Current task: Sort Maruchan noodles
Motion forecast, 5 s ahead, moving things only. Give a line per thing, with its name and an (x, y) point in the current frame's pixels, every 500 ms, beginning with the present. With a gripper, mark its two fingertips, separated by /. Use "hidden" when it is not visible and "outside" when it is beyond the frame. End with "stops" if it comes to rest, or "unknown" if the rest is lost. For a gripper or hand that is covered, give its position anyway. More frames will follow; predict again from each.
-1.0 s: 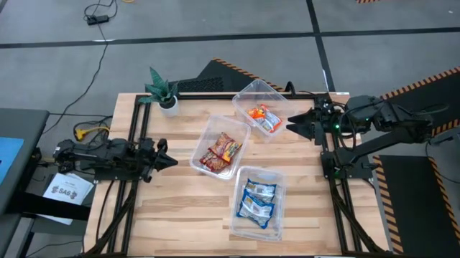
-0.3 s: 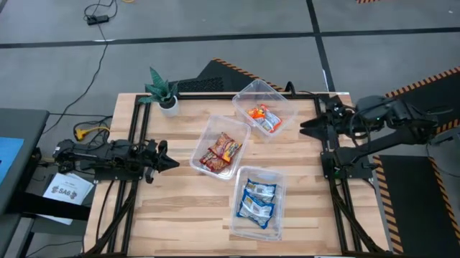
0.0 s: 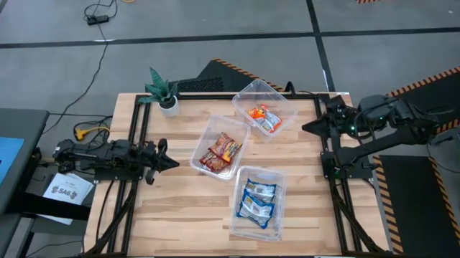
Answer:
robot's right gripper: (302, 130)/(302, 128) (302, 132)/(302, 132) (306, 134)/(306, 134) (294, 147)/(294, 147) (297, 148)/(297, 148) (288, 157)/(288, 157) stops

